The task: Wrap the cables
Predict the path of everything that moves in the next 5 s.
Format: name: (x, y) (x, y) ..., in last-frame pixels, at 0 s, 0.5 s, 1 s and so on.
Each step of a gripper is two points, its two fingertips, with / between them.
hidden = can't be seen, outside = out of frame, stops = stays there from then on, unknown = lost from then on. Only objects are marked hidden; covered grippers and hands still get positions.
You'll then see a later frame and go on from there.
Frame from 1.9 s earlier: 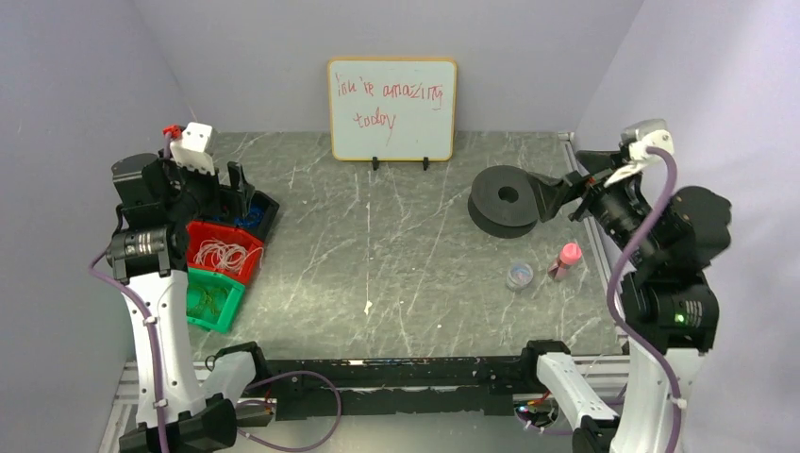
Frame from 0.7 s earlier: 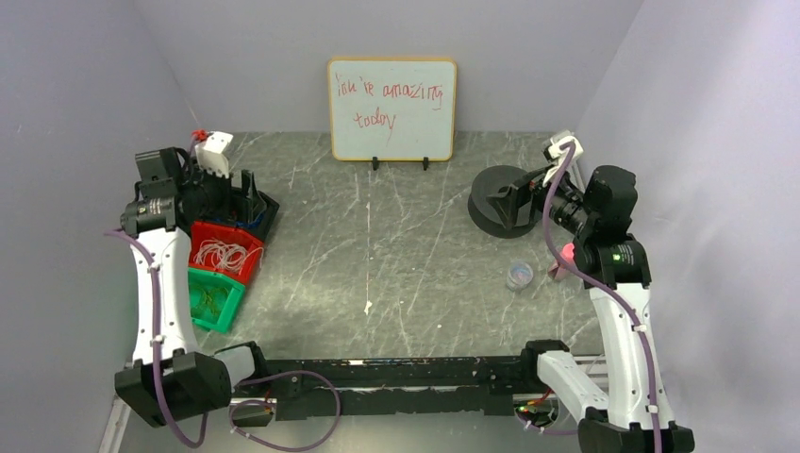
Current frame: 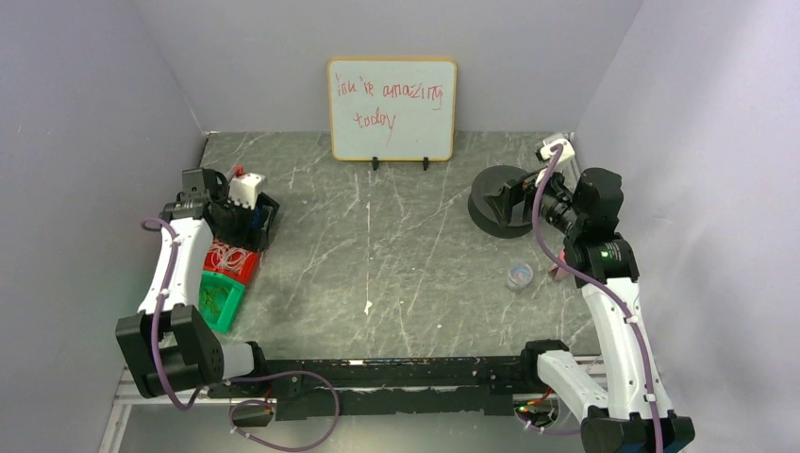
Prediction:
white cable: (224, 257) (224, 257) (224, 257) (235, 243) (267, 210) (259, 238) stops
robot's left gripper: (241, 238)/(268, 246) (246, 249)/(262, 255) (250, 254)/(257, 256) (256, 233)/(256, 233) (322, 59)/(322, 59) (372, 132)/(372, 132) (380, 135)/(380, 135) (341, 81)/(341, 81) (281, 99)/(281, 99) stops
robot's right gripper: (485, 194)/(518, 177) (484, 196)/(517, 178) (483, 196)/(516, 179) (482, 196)/(514, 179) (441, 206)/(463, 180) (423, 186)/(437, 163) (420, 182)/(433, 161) (380, 174)/(397, 165) (343, 209)/(361, 201) (323, 243)/(336, 230) (321, 266)/(331, 256)

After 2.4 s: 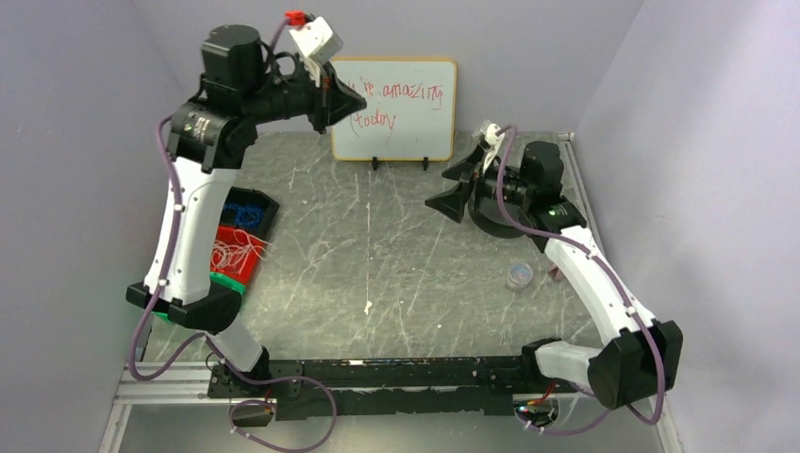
robot's left gripper: (366, 103)/(366, 103) (380, 147)/(380, 147) (358, 78)/(358, 78) (296, 93)/(296, 93) (268, 106)/(268, 106) (276, 103)/(276, 103) (278, 101)/(278, 101) (279, 99)/(279, 99) (257, 62)/(257, 62) (178, 38)/(178, 38) (176, 118)/(176, 118)
robot's right gripper: (426, 200)/(441, 174) (422, 176)/(434, 154) (395, 187)/(412, 177) (355, 184)/(372, 177) (328, 234)/(344, 222) (320, 261)/(332, 249) (318, 268)/(325, 260) (316, 260)/(316, 260) (348, 213)/(348, 213) (526, 118)/(526, 118) (545, 181)/(545, 181)

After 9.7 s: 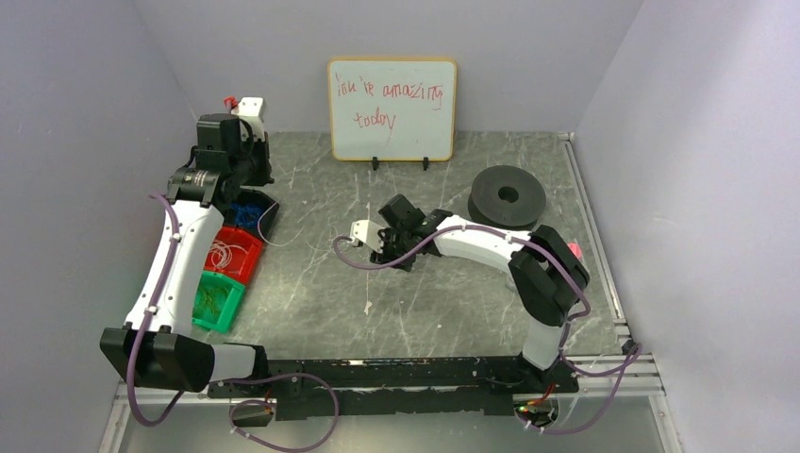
white cable: (264, 225) (281, 228) (299, 230) (317, 232) (334, 235) (352, 237) (369, 239) (377, 239) (375, 236) stops
robot's left gripper: (270, 169)/(270, 169) (270, 168)/(270, 168) (270, 168)/(270, 168) (260, 172)/(260, 172) (252, 167)/(252, 167) (204, 148)/(204, 148) (122, 91)/(122, 91) (241, 131)/(241, 131) (269, 152)/(269, 152) (278, 170)/(278, 170) (239, 182)/(273, 179)
robot's right gripper: (393, 266)/(394, 255) (393, 263)/(394, 254) (397, 260)/(397, 260) (391, 223)/(391, 223) (389, 206)/(389, 206) (591, 139)/(591, 139) (666, 169)/(666, 169) (652, 195)/(652, 195) (585, 204)/(613, 189) (449, 229)/(462, 197) (412, 259)/(418, 230)

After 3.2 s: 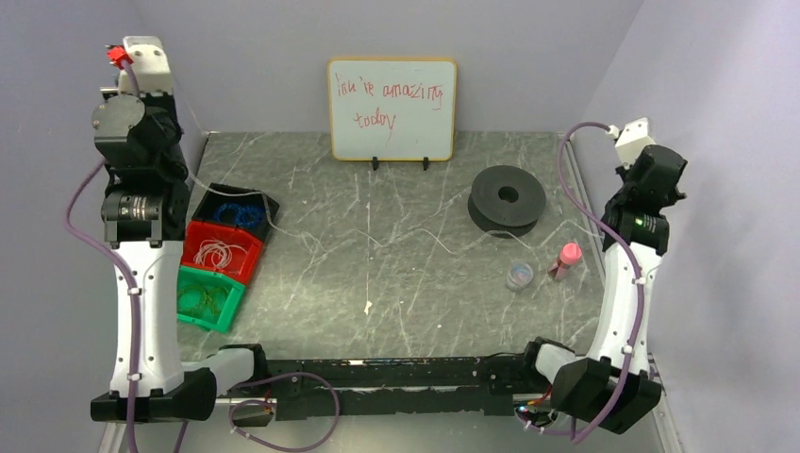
white cable: (378, 240) (376, 237) (375, 234) (374, 232) (372, 229) (371, 226) (370, 223) (368, 220) (367, 217) stops
robot's left gripper: (141, 94)/(141, 94) (265, 146)/(265, 146) (276, 163)/(276, 163) (264, 172)/(265, 172) (251, 179)/(286, 179) (350, 208)/(363, 229) (364, 234)/(370, 253) (360, 241)/(365, 255) (353, 229)/(360, 247) (355, 232)/(362, 250) (358, 244)/(359, 246)
robot's right gripper: (670, 184)/(670, 184) (624, 214)/(643, 206) (518, 193)/(544, 168) (422, 250)/(430, 222) (411, 262)/(413, 232) (410, 266)/(408, 238) (411, 271)/(408, 244) stops

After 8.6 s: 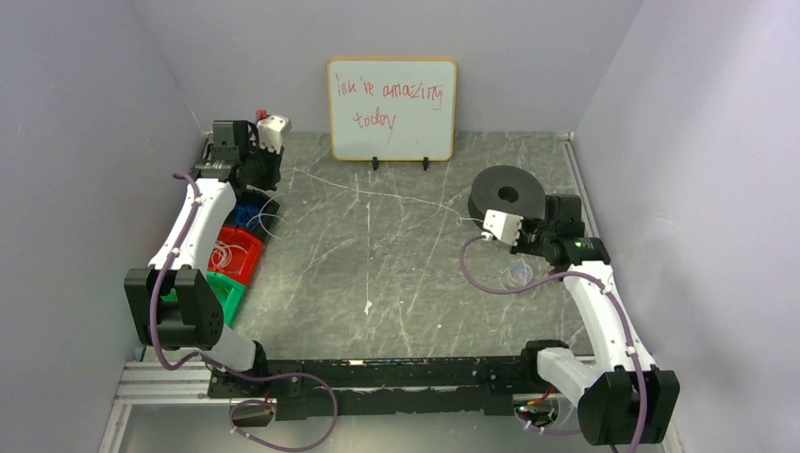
white cable: (355, 190) (358, 192) (361, 193) (364, 195) (367, 196) (371, 198) (374, 200) stops
robot's left gripper: (279, 178)/(279, 178) (304, 187)/(304, 187) (358, 222)/(375, 239) (303, 161)/(331, 178) (259, 200)/(286, 215) (272, 208)/(289, 226) (278, 214)/(285, 224) (285, 207)/(285, 207) (322, 195)/(322, 195) (284, 187)/(284, 187) (256, 206)/(256, 206)
robot's right gripper: (527, 233)/(527, 233) (559, 234)/(559, 234) (593, 248)/(593, 248) (602, 259)/(608, 240) (528, 212)/(548, 180) (495, 221)/(516, 191) (492, 222)/(513, 193) (491, 221)/(512, 191) (494, 215)/(517, 187) stops

